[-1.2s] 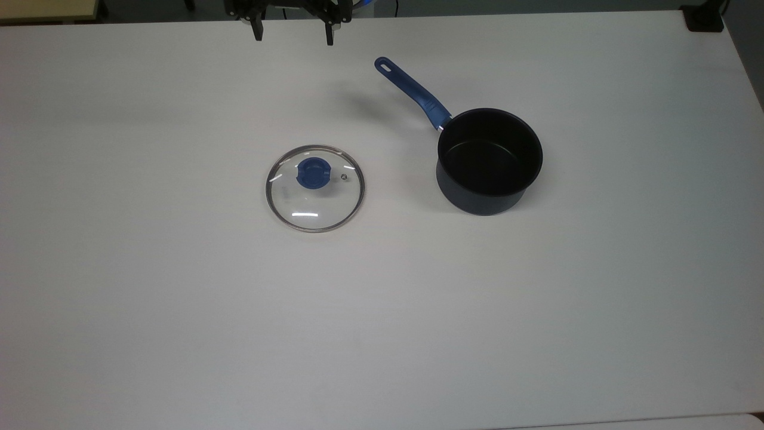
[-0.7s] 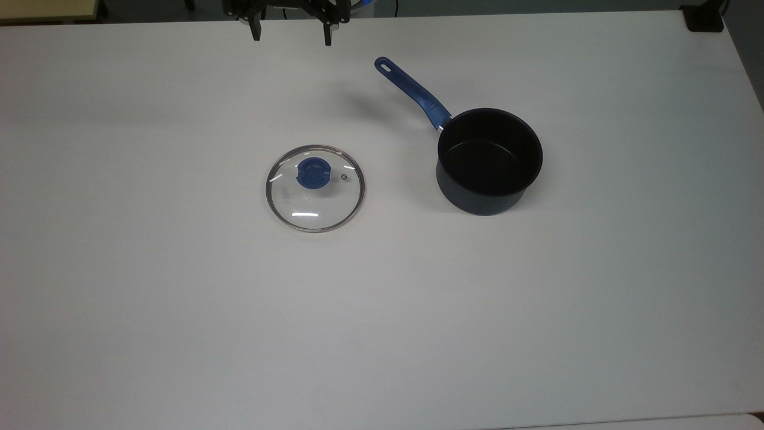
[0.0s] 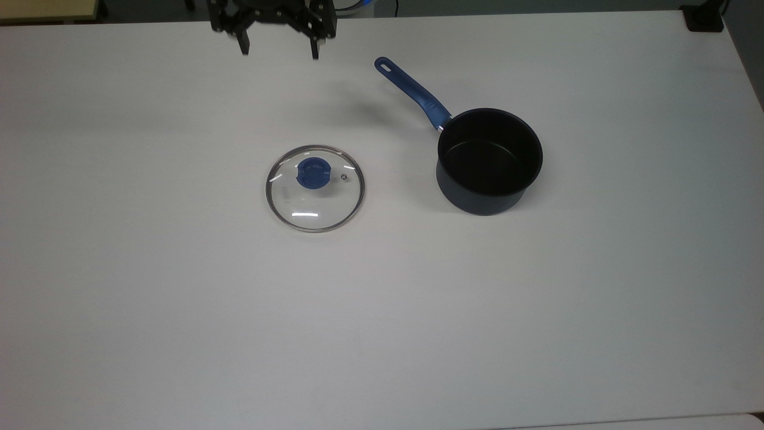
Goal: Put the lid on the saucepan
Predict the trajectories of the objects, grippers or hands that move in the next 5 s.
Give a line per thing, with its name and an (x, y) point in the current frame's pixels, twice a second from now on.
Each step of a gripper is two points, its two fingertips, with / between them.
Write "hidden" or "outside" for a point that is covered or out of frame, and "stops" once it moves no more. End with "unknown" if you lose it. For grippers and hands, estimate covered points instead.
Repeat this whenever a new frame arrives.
glass lid with blue knob: (315, 188) (315, 188) (315, 188) (315, 188) (316, 188) (318, 189) (317, 188) (348, 166) (457, 142) (490, 144) (496, 146)
gripper: (252, 51)/(315, 55) (253, 103)/(315, 106) (285, 148)/(341, 150) (300, 168)/(351, 169) (298, 170)/(344, 170) (302, 181)/(343, 181) (305, 182)/(338, 182) (322, 156)/(359, 158) (444, 130)/(482, 129) (485, 130)/(521, 128) (489, 138)/(525, 136)

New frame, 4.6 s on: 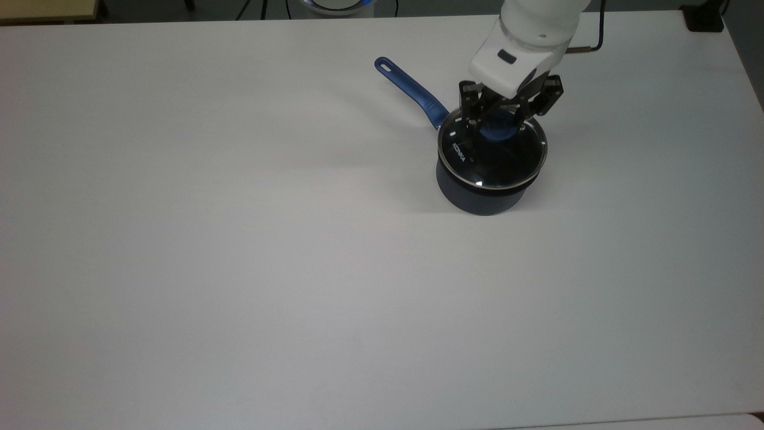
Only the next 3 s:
gripper: (485, 133)/(521, 131) (490, 138)/(526, 136) (487, 137)/(525, 135) (461, 132)/(520, 132) (347, 84)/(411, 87) (280, 50)/(346, 55) (271, 48)/(336, 54)

